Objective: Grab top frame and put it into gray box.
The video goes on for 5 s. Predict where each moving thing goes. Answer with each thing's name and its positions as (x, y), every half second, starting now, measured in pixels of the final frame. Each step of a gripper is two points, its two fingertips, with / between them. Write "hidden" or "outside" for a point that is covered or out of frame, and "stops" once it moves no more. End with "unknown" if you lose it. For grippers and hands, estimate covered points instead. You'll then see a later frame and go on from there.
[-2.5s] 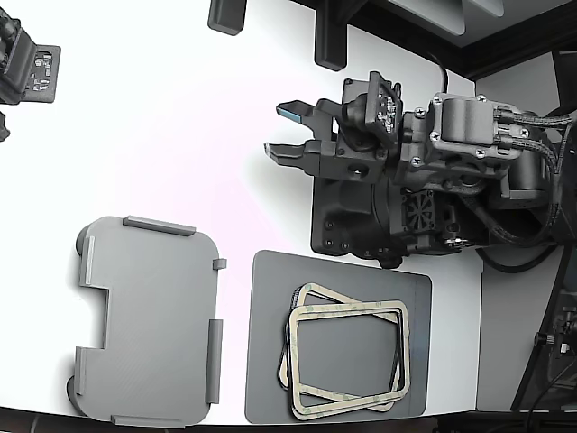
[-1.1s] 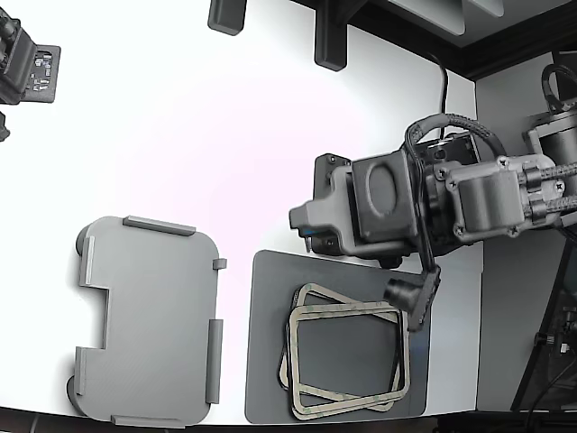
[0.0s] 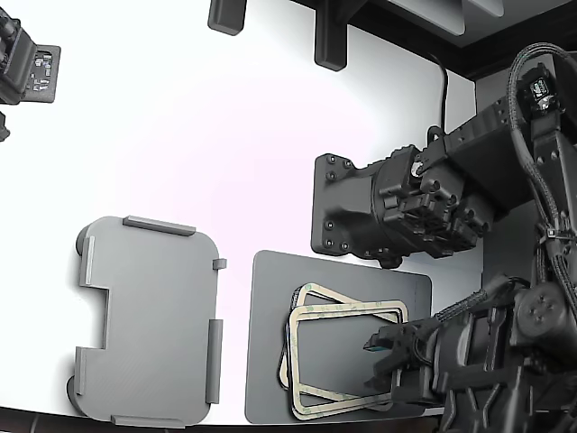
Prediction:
black robot gripper: (365, 384)/(364, 347) (380, 402)/(378, 364) (384, 409)/(383, 373) (382, 416)/(380, 383) (380, 413)/(381, 384) (376, 410)/(379, 386) (373, 408)/(376, 387) (372, 408)/(374, 390) (372, 408)/(375, 391) (376, 407)/(378, 392) (358, 399)/(360, 386)

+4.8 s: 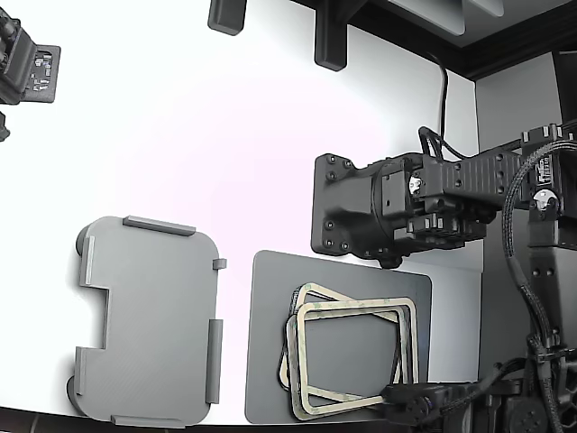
beige rectangular frame: (358, 353) (329, 358) (282, 356) (179, 330) (158, 323) (156, 327) (156, 324) (157, 322) (154, 322) stops
black robot gripper: (378, 407)/(380, 393) (329, 386)/(329, 375) (277, 353)/(277, 344) (223, 286)/(229, 280) (209, 294)/(215, 288) (206, 300)/(212, 293) (206, 297)/(212, 290) (206, 295)/(212, 288) (203, 294)/(208, 287) (201, 294)/(207, 285) (189, 284)/(207, 272)

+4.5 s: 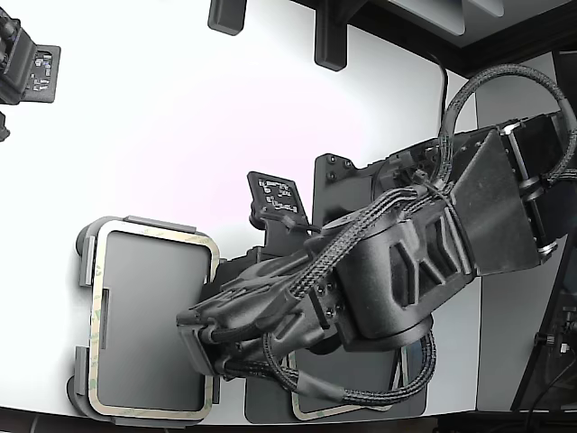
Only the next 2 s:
black robot gripper: (201, 294)/(207, 285) (189, 284)/(207, 272) (192, 231)/(218, 214) (228, 152)/(248, 122) (258, 140)/(269, 97)

